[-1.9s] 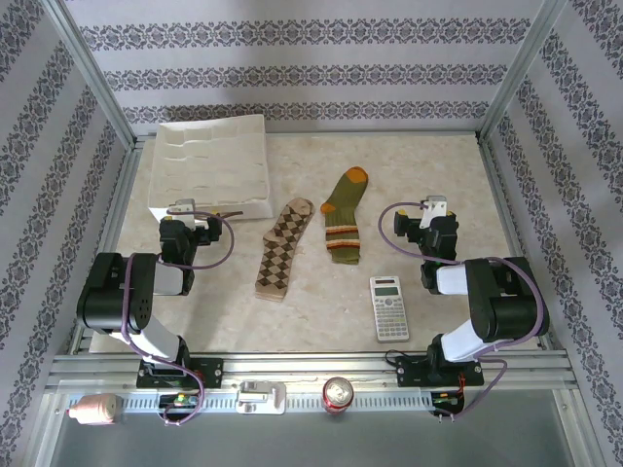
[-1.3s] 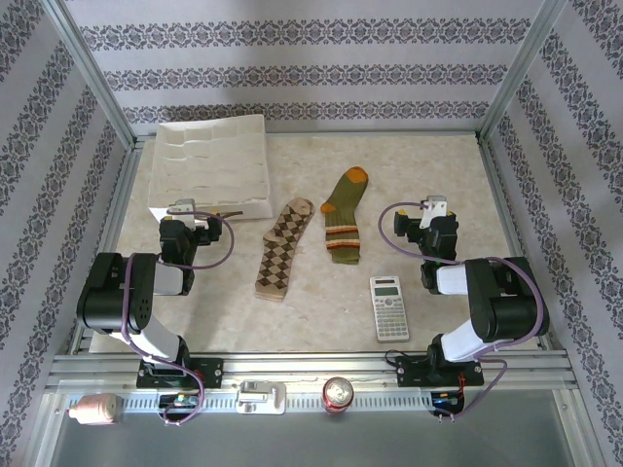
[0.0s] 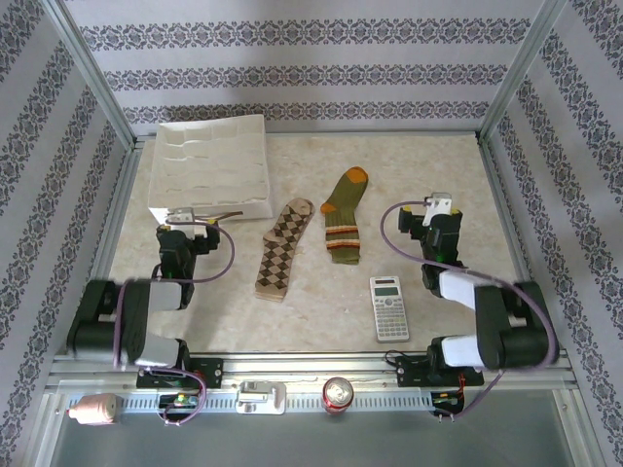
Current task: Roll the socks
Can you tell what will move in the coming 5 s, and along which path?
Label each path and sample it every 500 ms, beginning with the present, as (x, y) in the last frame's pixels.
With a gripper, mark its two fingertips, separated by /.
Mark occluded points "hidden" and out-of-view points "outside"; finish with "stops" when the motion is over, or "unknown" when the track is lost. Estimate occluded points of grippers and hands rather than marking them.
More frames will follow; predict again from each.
robot's left gripper: (174, 222)/(209, 220) (164, 185)/(188, 161) (237, 282)/(245, 274) (234, 291)/(239, 284) (233, 291)/(238, 284) (232, 292)/(237, 285) (235, 294)/(240, 288) (247, 297)/(251, 289) (262, 290)/(266, 280) (264, 291)/(269, 278) (270, 283)/(270, 283)
robot's right gripper: (409, 207)/(444, 209) (445, 140)/(479, 156) (300, 270)/(321, 245) (288, 307)/(292, 285) (273, 303)/(274, 286) (275, 293)/(275, 291) (277, 294)/(278, 293) (278, 288)/(278, 288) stops

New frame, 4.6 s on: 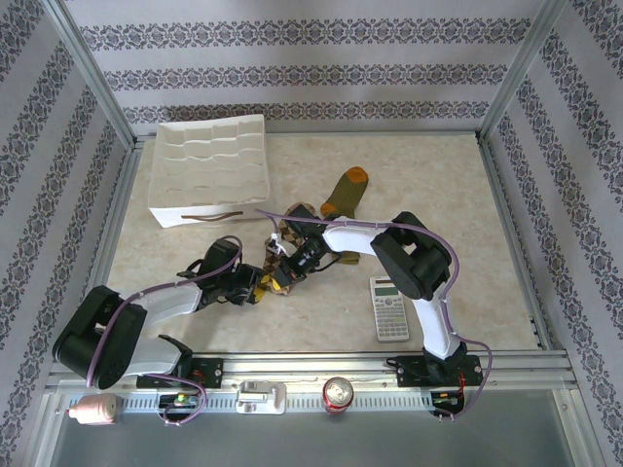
brown argyle sock: (284, 249) (282, 254) (280, 258) (278, 261) (278, 260) (278, 258) (278, 257) (277, 256) stops
robot's left gripper: (265, 291)/(268, 280) (269, 285)/(269, 285) (257, 300)/(257, 300) (256, 301)/(256, 301) (256, 300)/(256, 300) (256, 299)/(256, 299) (255, 298)/(255, 298) (255, 297)/(255, 297) (249, 295)/(253, 287) (244, 295)/(247, 280) (254, 300)/(258, 282)
robot's right gripper: (277, 287)/(277, 287) (279, 287)/(285, 285) (285, 318)/(287, 293) (275, 310)/(273, 294) (267, 303)/(267, 298) (270, 303)/(272, 292) (270, 309)/(273, 290) (269, 305)/(271, 294) (271, 296)/(271, 296) stops

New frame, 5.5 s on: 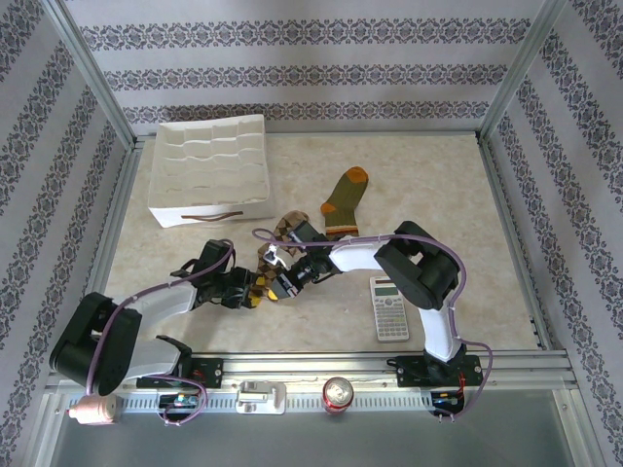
robot's left gripper: (260, 296)/(264, 284) (261, 298)/(261, 298) (258, 304)/(258, 303) (258, 304)/(259, 303) (252, 306)/(256, 294) (249, 301)/(254, 283) (253, 296)/(256, 285) (258, 294)/(258, 294) (255, 302)/(255, 302) (255, 302)/(255, 302) (243, 303)/(247, 286)
robot's right gripper: (272, 296)/(272, 296) (280, 304)/(285, 298) (277, 320)/(279, 300) (269, 307)/(269, 302) (271, 300)/(271, 300) (269, 296)/(269, 296) (269, 295)/(269, 295) (273, 299)/(277, 295) (274, 320)/(274, 298) (267, 304)/(267, 303) (268, 300)/(268, 300)

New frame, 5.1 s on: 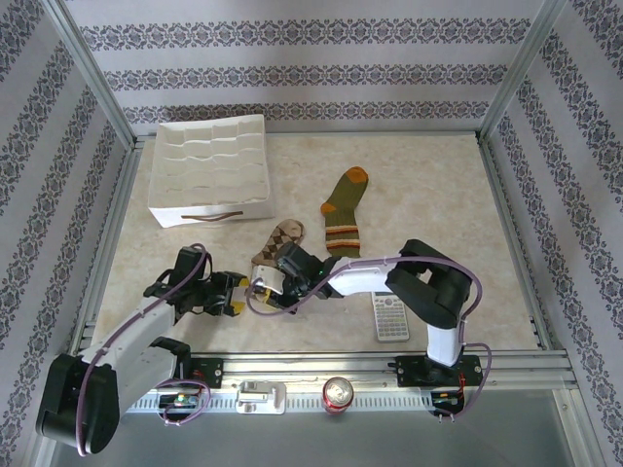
brown argyle sock: (274, 261) (274, 261) (274, 262) (277, 265) (277, 266) (278, 265) (281, 263) (281, 264) (281, 266) (274, 274) (272, 275)
robot's left gripper: (244, 302)/(247, 285) (251, 303)/(255, 287) (257, 298)/(258, 293) (257, 300)/(257, 298) (257, 299)/(257, 298) (247, 305)/(252, 289) (243, 298)/(248, 280) (255, 298)/(260, 281) (262, 291)/(263, 290) (250, 307)/(250, 307) (252, 308)/(252, 308)
robot's right gripper: (268, 300)/(268, 300) (266, 298)/(266, 298) (267, 299)/(267, 299) (277, 320)/(279, 297) (269, 311)/(266, 296) (266, 301)/(266, 301) (270, 297)/(270, 297) (272, 293)/(272, 293) (274, 292)/(274, 292) (275, 317)/(277, 297) (266, 318)/(264, 304)

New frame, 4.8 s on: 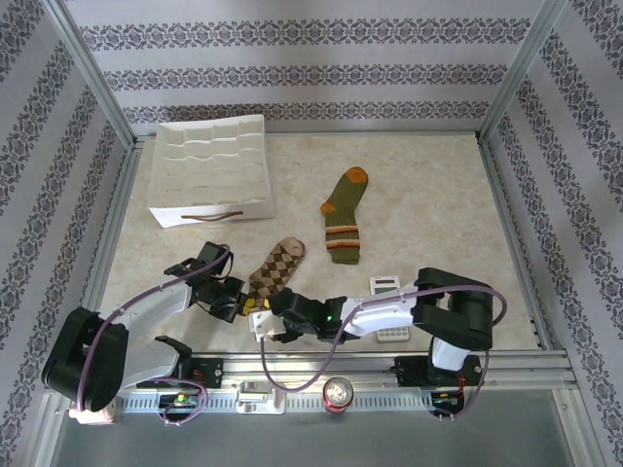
robot's left gripper: (251, 308)/(251, 308) (251, 307)/(251, 307) (238, 310)/(243, 292) (245, 299)/(248, 284) (247, 302)/(251, 287) (249, 304)/(253, 291) (251, 300)/(251, 300) (249, 305)/(249, 305) (247, 304)/(248, 302) (236, 306)/(244, 283) (248, 294)/(255, 276)
robot's right gripper: (270, 324)/(268, 305) (264, 309)/(264, 309) (264, 307)/(264, 307) (265, 301)/(265, 301) (266, 299)/(266, 299) (266, 298)/(266, 298) (275, 306)/(279, 296) (273, 322)/(270, 303) (262, 305)/(262, 304) (269, 297)/(269, 297) (273, 292)/(273, 292)

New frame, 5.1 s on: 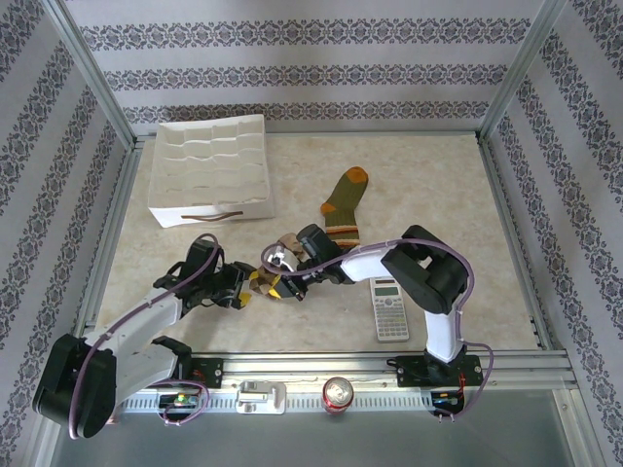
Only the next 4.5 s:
brown argyle sock: (275, 267) (277, 268) (271, 276) (269, 278) (267, 278) (274, 268) (278, 268) (280, 269) (279, 275) (277, 279)
robot's left gripper: (250, 294)/(256, 276) (257, 295)/(263, 281) (251, 305)/(251, 305) (252, 307)/(252, 307) (250, 307)/(252, 303) (242, 305)/(248, 279) (252, 295)/(259, 275) (263, 292)/(270, 278) (259, 300)/(259, 299) (259, 301)/(260, 300)
robot's right gripper: (273, 291)/(273, 291) (274, 289)/(274, 289) (282, 307)/(286, 292) (268, 320)/(267, 300) (265, 305)/(265, 305) (273, 293)/(273, 293) (276, 289)/(276, 289) (278, 287)/(278, 287) (283, 305)/(288, 289) (273, 315)/(274, 294)

